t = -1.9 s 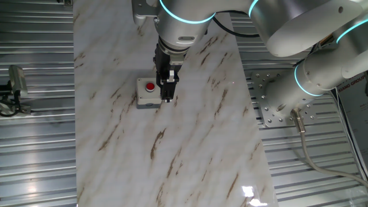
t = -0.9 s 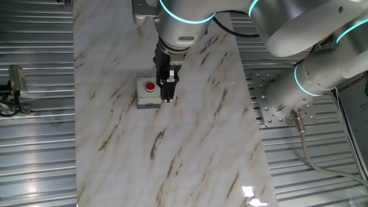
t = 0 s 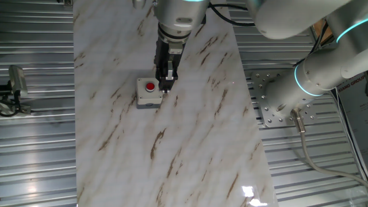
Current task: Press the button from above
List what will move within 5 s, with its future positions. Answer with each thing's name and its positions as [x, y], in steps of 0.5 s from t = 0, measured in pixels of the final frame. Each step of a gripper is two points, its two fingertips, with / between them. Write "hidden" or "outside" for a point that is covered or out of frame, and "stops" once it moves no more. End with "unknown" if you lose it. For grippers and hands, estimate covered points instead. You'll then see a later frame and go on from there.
gripper: [161, 90]/[159, 75] [160, 85]/[160, 82] [160, 83]/[160, 83] [160, 82]/[160, 82] [161, 79]/[161, 79] [160, 77]/[160, 77] [160, 75]/[160, 75] [159, 73]/[159, 73] stops

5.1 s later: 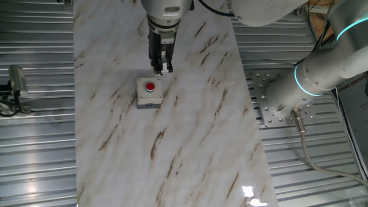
gripper: [156, 73]/[156, 73] [151, 73]/[151, 73] [151, 74]/[151, 74] [151, 74]/[151, 74] [151, 74]/[151, 74] [149, 77]/[149, 77] [148, 79]/[148, 79] [147, 81]/[147, 81] [147, 83]/[147, 83] stops

